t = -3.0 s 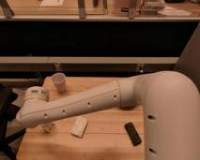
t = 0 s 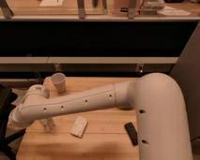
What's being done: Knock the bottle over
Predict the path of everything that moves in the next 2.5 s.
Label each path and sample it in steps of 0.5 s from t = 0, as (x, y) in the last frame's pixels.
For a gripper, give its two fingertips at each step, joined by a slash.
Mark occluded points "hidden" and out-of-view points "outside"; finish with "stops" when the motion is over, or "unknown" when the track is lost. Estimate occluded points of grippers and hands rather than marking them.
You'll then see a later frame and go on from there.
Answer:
clear plastic bottle with white label: (46, 121) (46, 121) (46, 121) (50, 117) (67, 111) (80, 112)
robot's right gripper: (15, 128)/(13, 128) (27, 123)/(25, 122) (38, 117)/(37, 116) (42, 108)/(41, 107) (40, 109)/(39, 108) (43, 103)/(42, 102)

